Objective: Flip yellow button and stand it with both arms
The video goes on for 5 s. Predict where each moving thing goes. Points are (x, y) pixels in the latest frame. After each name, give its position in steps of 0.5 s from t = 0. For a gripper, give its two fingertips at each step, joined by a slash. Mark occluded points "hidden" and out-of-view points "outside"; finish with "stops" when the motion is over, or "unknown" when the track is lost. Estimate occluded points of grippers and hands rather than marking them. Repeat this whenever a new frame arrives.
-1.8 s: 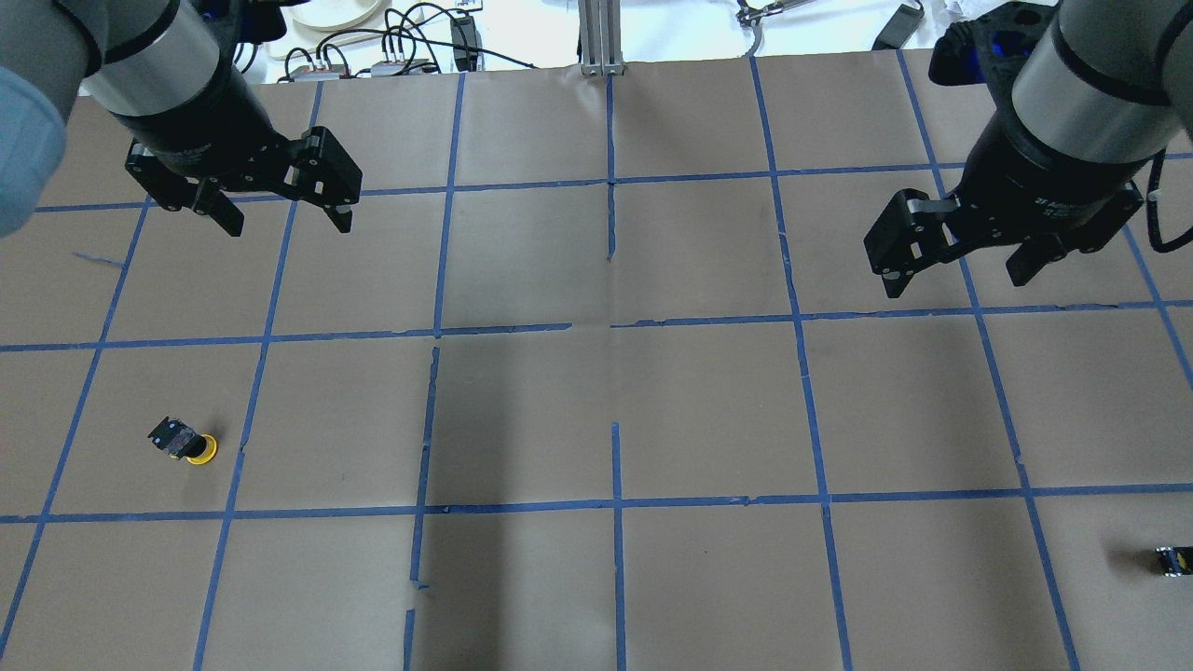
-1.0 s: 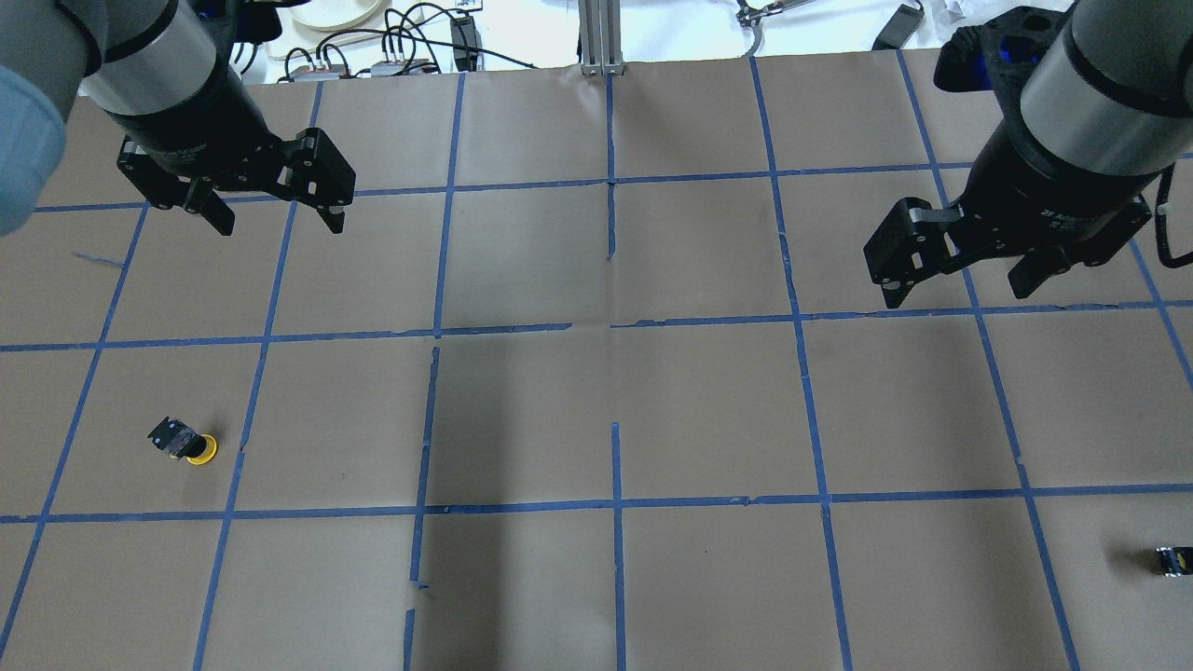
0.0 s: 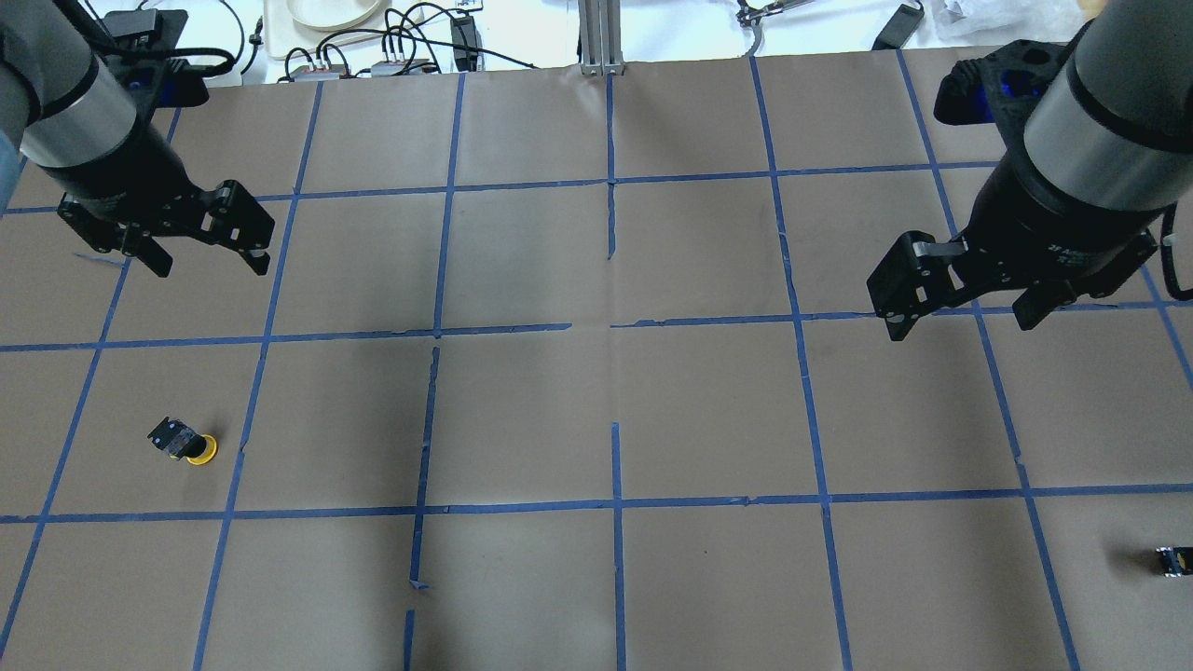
yellow push button: (183, 442) (183, 442) (183, 442) (183, 442) (183, 442) (183, 442) (183, 442) (184, 439) (210, 426) (297, 397) (440, 341)
robot's left gripper: (173, 268)/(263, 265) (132, 319)/(206, 330) (125, 356)/(182, 384) (130, 392)/(173, 427) (147, 414)/(184, 454) (150, 410)/(183, 453) (159, 417)/(185, 451) (169, 427)/(181, 443) (178, 406)/(191, 421) (278, 376)/(292, 391) (424, 326)/(443, 331)
robot's right gripper: (897, 326)/(1015, 317) (898, 343)/(1017, 334) (902, 364)/(1022, 356) (900, 300)/(1020, 291) (889, 235)/(1004, 226) (883, 260)/(994, 252) (882, 264)/(994, 255) (879, 264)/(989, 255) (880, 265)/(991, 258) (879, 264)/(990, 260) (823, 229)/(927, 270)

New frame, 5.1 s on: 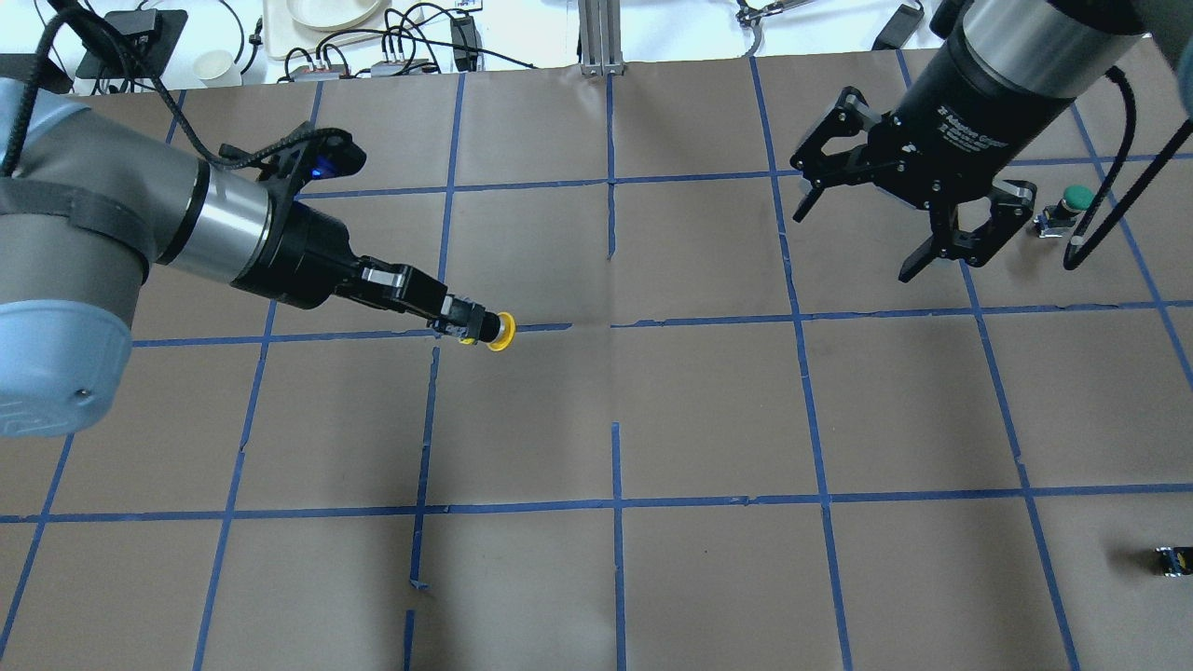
yellow push button: (477, 326) (558, 255) (627, 207) (638, 183) (641, 162) (641, 162) (641, 162) (642, 161) (643, 159) (644, 157) (724, 198)
robot's left gripper: (445, 314)/(465, 316) (523, 256)/(539, 241) (588, 214)/(598, 185) (599, 186)/(606, 153) (601, 173)/(608, 139) (602, 172)/(608, 139) (602, 174)/(608, 140) (602, 174)/(608, 140) (601, 176)/(608, 140) (581, 200)/(596, 115) (553, 236)/(586, 161)
robot's right gripper: (807, 220)/(905, 272) (771, 154)/(828, 251) (744, 112)/(783, 226) (707, 93)/(744, 218) (672, 124)/(714, 247) (664, 109)/(704, 236) (660, 101)/(696, 229) (654, 134)/(675, 208) (656, 142)/(671, 199) (659, 141)/(675, 198) (728, 170)/(750, 220)

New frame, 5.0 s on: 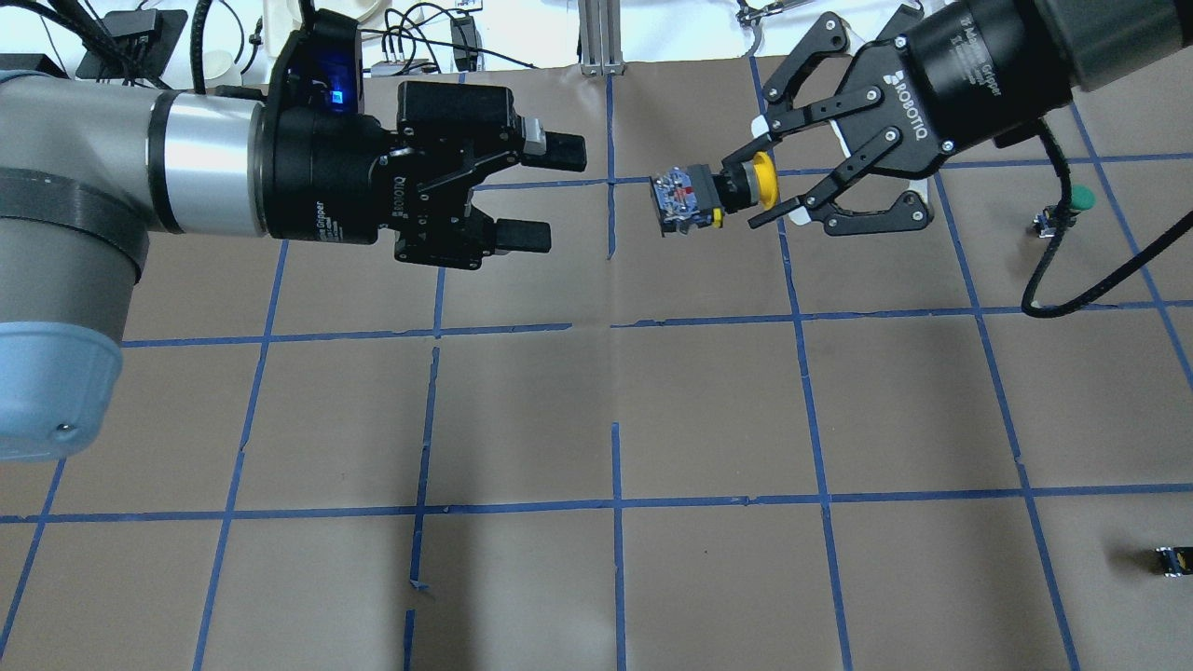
yellow push button: (714, 194) (856, 249) (978, 290) (1048, 302) (1083, 312) (1094, 322) (1104, 332) (1107, 346) (1115, 356) stops
robot's left gripper: (556, 232)/(587, 155) (498, 286)/(552, 235) (418, 288)/(487, 253) (312, 255)/(399, 239) (271, 254)/(364, 245) stops
robot's right gripper: (718, 167)/(739, 218) (872, 222)/(906, 255) (975, 265)/(1014, 279) (1050, 273)/(1089, 277) (1077, 281)/(1114, 279) (1107, 291)/(1142, 287) (1101, 310)/(1135, 306) (1103, 322)/(1137, 319) (1109, 333)/(1143, 330) (1115, 338)/(1151, 336) (1110, 339)/(1162, 337)

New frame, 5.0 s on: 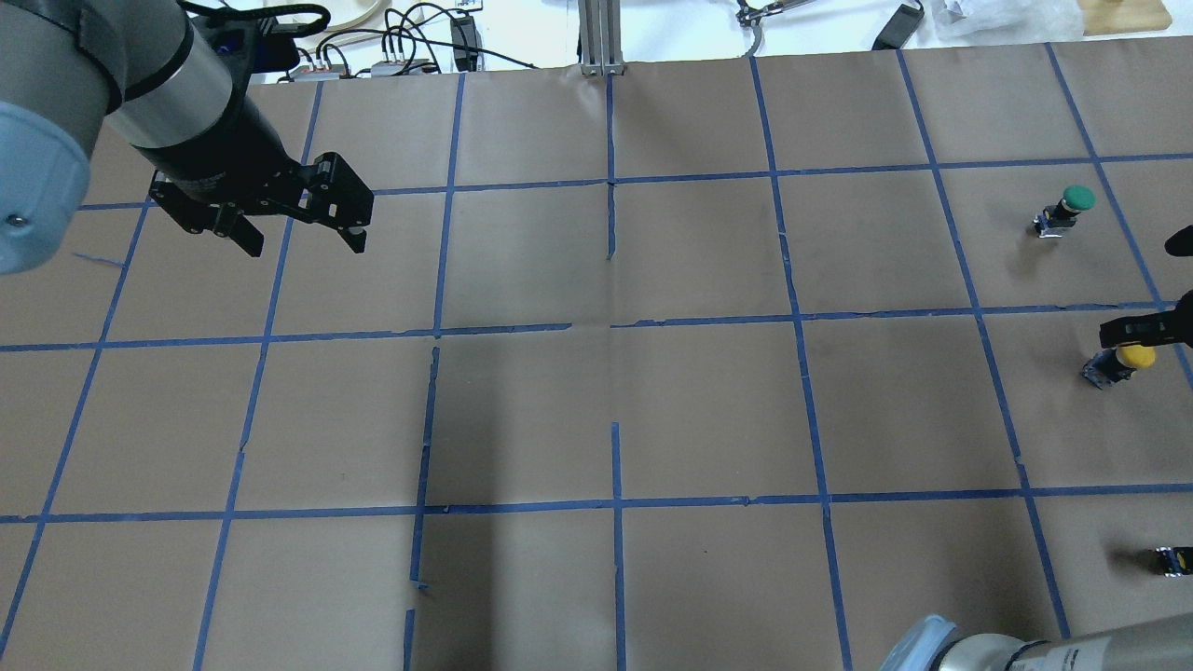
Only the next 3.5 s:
robot's right gripper: (1110, 339)/(1161, 337) (1115, 323)/(1189, 319) (1139, 281)/outside (1085, 261)/(1174, 272) (977, 273)/(1083, 288) (922, 253)/(1039, 265) (874, 252)/(986, 261) (885, 273)/(1000, 280)

